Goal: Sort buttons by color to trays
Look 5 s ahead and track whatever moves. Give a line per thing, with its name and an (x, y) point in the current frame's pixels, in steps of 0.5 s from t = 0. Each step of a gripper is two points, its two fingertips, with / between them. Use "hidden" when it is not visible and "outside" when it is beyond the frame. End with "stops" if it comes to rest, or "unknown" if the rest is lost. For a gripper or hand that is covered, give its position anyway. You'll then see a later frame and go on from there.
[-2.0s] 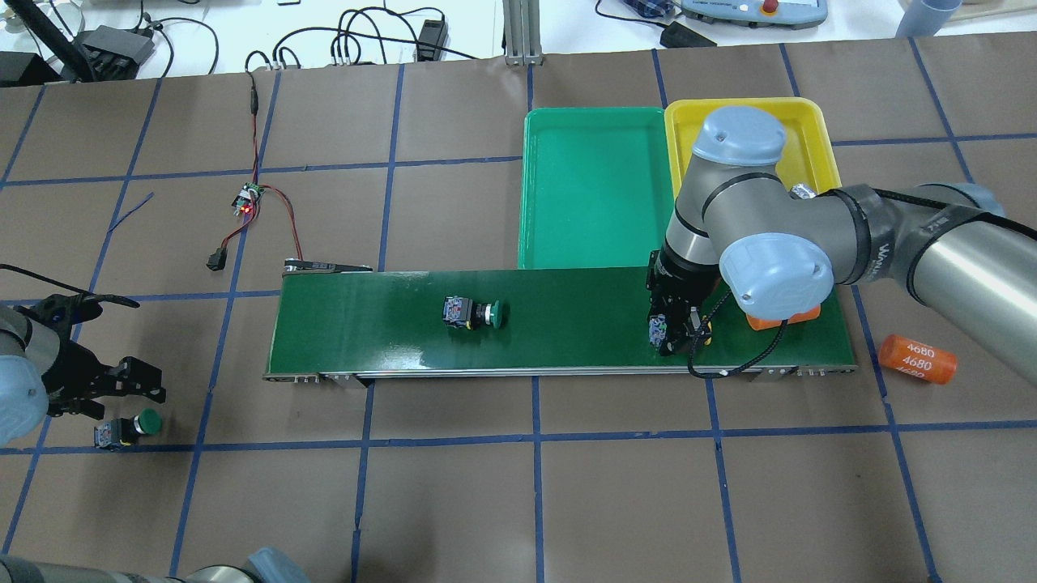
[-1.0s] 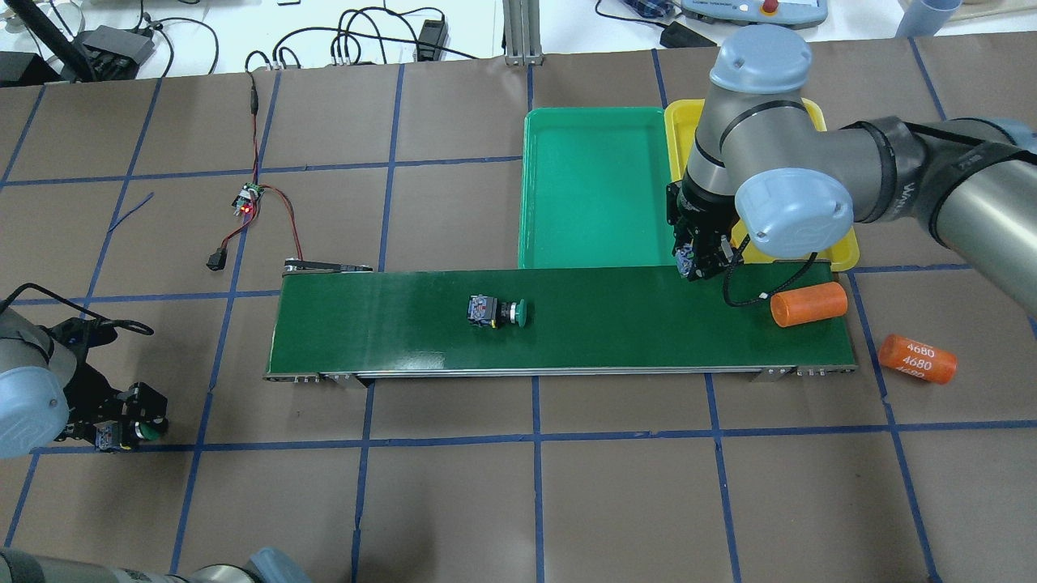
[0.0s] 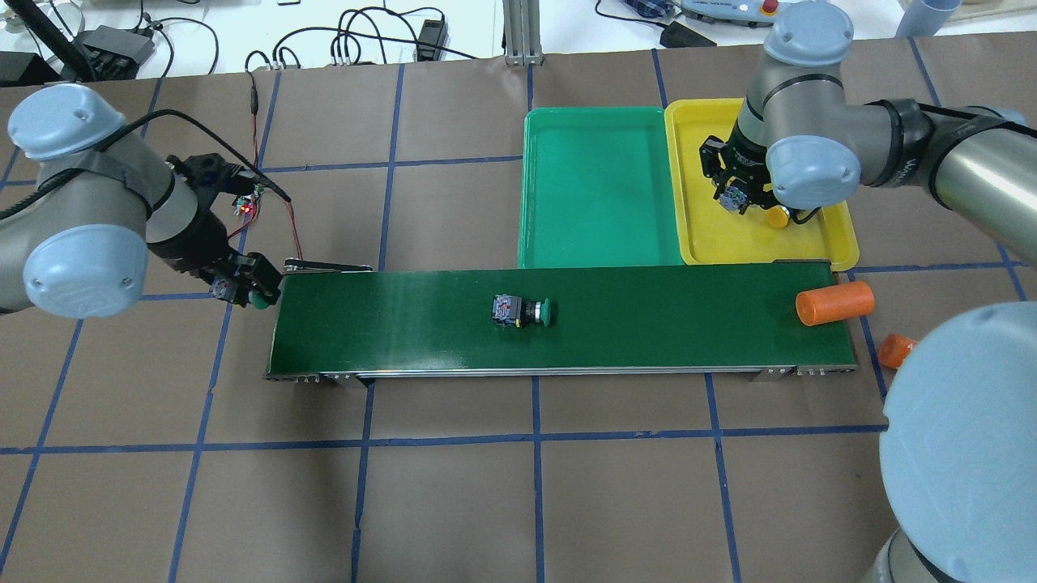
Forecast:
green push button: (522, 311) (535, 311) (548, 311) (559, 311) (572, 311) (585, 310) (597, 309) (608, 309) (620, 309) (631, 309) (643, 308)
green push button: (241, 293) (320, 306) (378, 314) (391, 313) (403, 313) (415, 313) (427, 312) (438, 311) (450, 311) (461, 311) (472, 311)
plain orange cylinder: (834, 303) (864, 292) (887, 286) (894, 289) stops
robot's left gripper: (226, 290)/(274, 301) (324, 307)/(379, 306) (334, 297)/(397, 291) (312, 275)/(388, 271) (294, 267)/(379, 264) (279, 244)/(367, 241) (272, 238)/(361, 233) (272, 235)/(360, 230) (270, 225)/(358, 220) stops
robot's right gripper: (721, 193)/(743, 206) (714, 176)/(765, 205) (749, 183)/(813, 216) (790, 214)/(861, 253) (742, 223)/(801, 273) (717, 248)/(762, 303) (669, 245)/(698, 301) (639, 248)/(659, 302) (635, 265)/(652, 318) (635, 277)/(651, 330) (636, 289)/(652, 342)

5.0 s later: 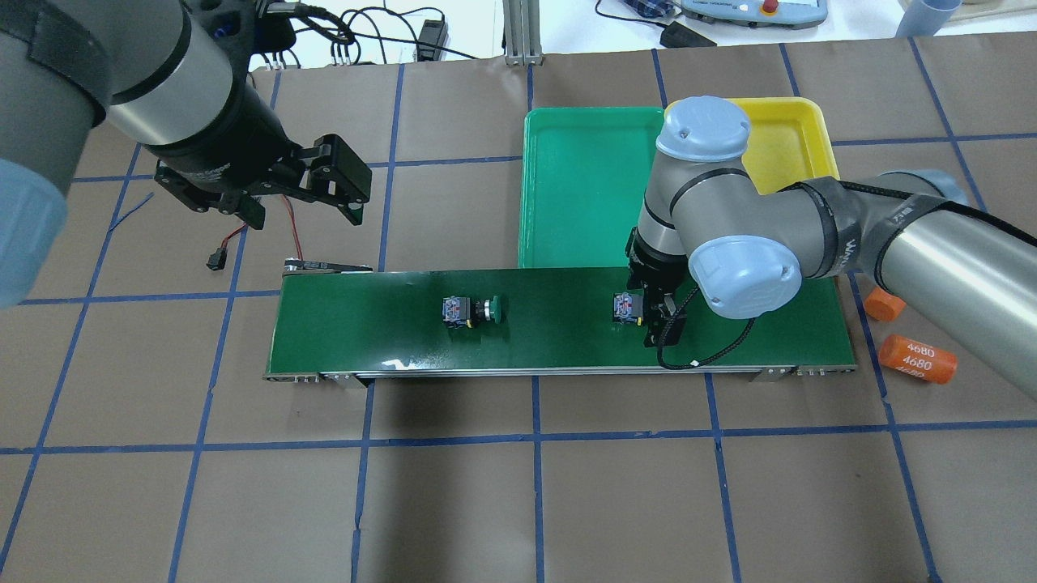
green push button: (642, 308) (653, 315) (660, 260) (662, 205) (639, 198) (623, 200) stops
green push button: (472, 311) (483, 311) (494, 310) (506, 309) (518, 309) (530, 309) (543, 309) (555, 309) (567, 308) (581, 308) (592, 308)
robot's right gripper: (636, 288)/(651, 341) (637, 299)/(650, 338) (652, 279)/(662, 302) (652, 191)/(667, 211) (628, 180)/(647, 195) (608, 199)/(629, 210) (609, 173)/(653, 193) (664, 159)/(722, 187) (697, 183)/(760, 223) (704, 194)/(764, 239) (702, 204)/(761, 249)

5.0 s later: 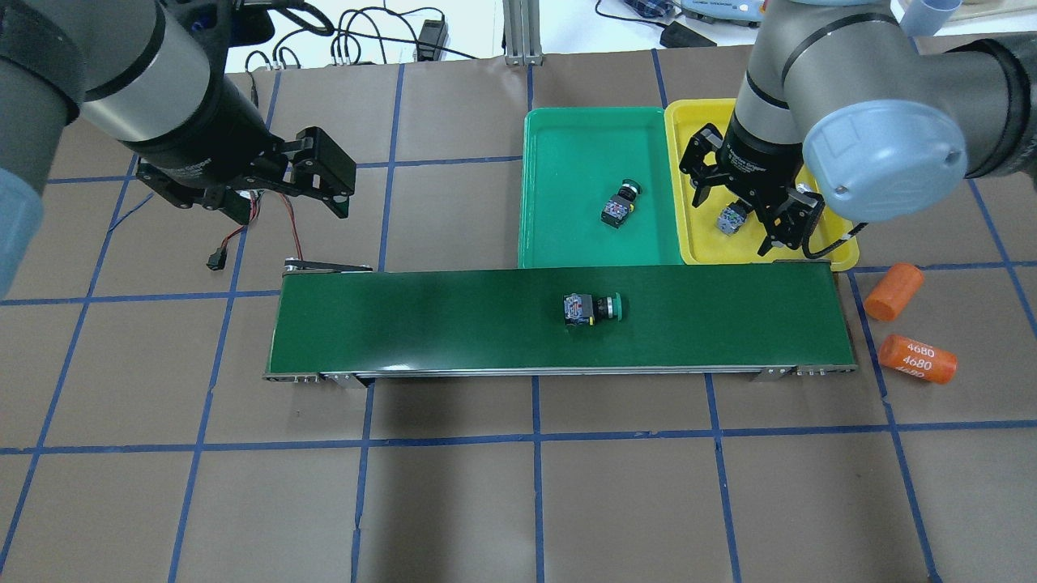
green push button: (591, 308) (604, 308) (617, 308) (629, 308) (641, 308) (653, 307) (665, 307) (677, 306) (691, 304) (702, 280) (686, 230)
robot's right gripper: (702, 203)/(762, 248) (698, 211)/(750, 259) (679, 226)/(714, 281) (666, 240)/(692, 297) (664, 257)/(686, 314) (664, 275)/(686, 331) (663, 278)/(684, 333) (663, 278)/(684, 331) (675, 285)/(694, 326) (692, 279)/(705, 303) (687, 213)/(707, 233)

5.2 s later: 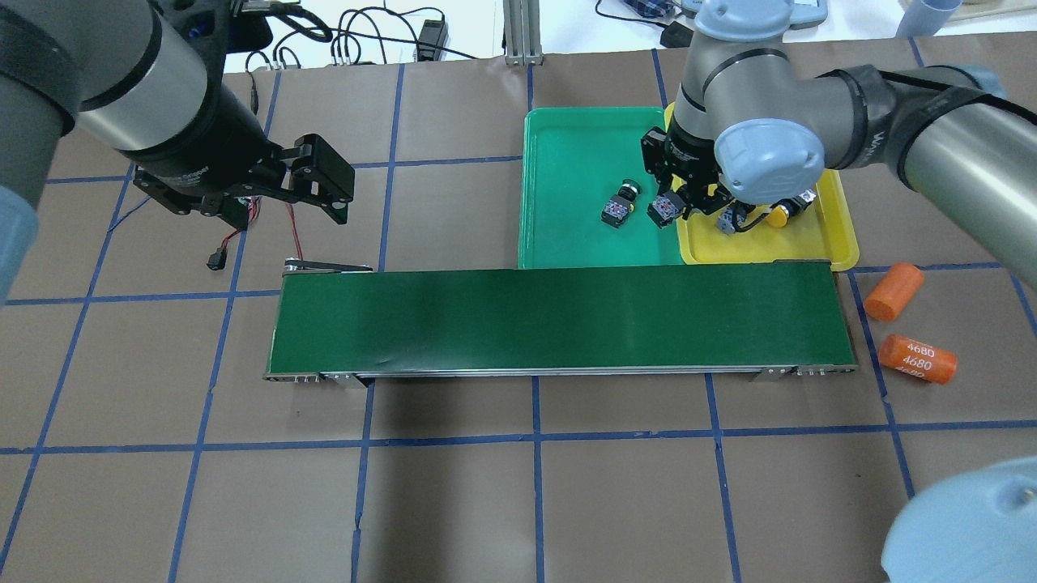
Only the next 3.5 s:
green push button: (672, 202) (660, 215) (647, 227) (635, 240) stops
robot's right gripper: (664, 196)/(686, 213) (616, 202)/(639, 215) (615, 182)/(663, 203) (641, 164)/(702, 183) (725, 186)/(806, 191) (749, 216)/(838, 218) stops

